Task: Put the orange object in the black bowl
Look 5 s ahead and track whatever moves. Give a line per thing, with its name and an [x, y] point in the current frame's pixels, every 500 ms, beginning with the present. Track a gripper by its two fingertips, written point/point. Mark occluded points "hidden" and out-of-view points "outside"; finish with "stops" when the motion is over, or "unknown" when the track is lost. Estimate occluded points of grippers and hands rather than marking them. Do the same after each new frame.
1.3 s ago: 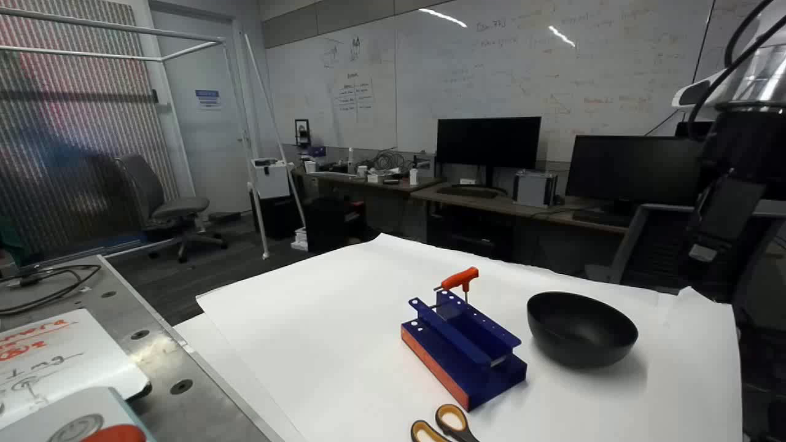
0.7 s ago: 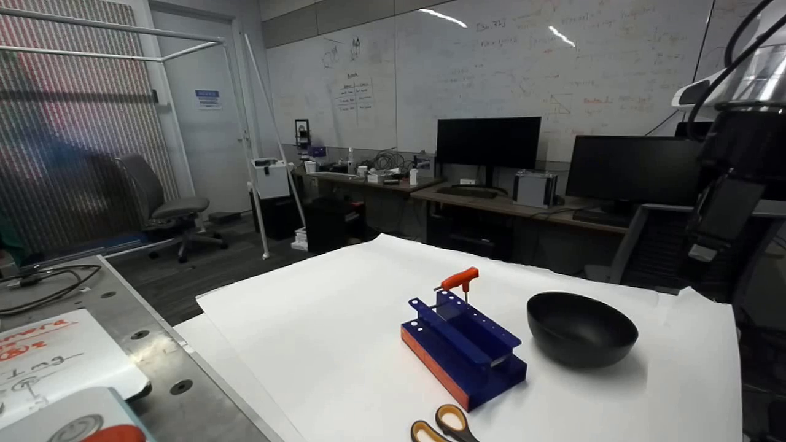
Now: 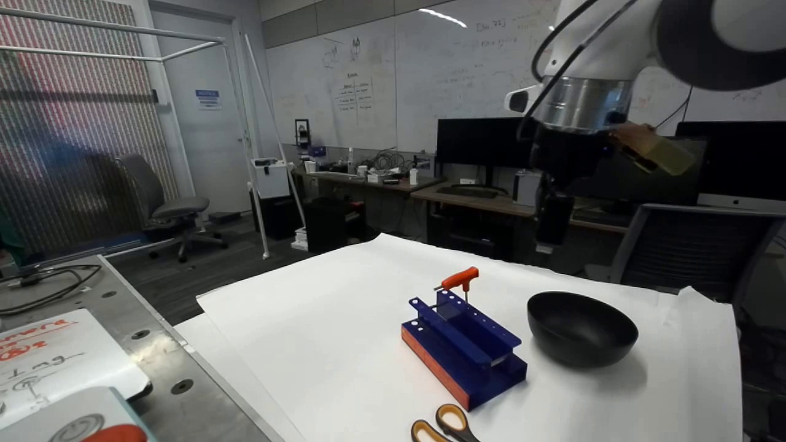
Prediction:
orange T-handle hex key: [462, 284] [462, 284] [462, 284] [462, 284] [461, 277] [474, 269] [517, 267] [560, 265] [553, 289] [545, 310] [542, 314]
gripper: [539, 234]/[540, 264] [460, 248]/[456, 276] [455, 252]/[455, 277] [460, 262]/[466, 285] [460, 277]/[463, 286] [462, 250]/[462, 255] [508, 205]/[505, 210] [560, 255]/[556, 262] [585, 288]/[579, 295] [556, 300]/[540, 312] [533, 291]/[498, 304]

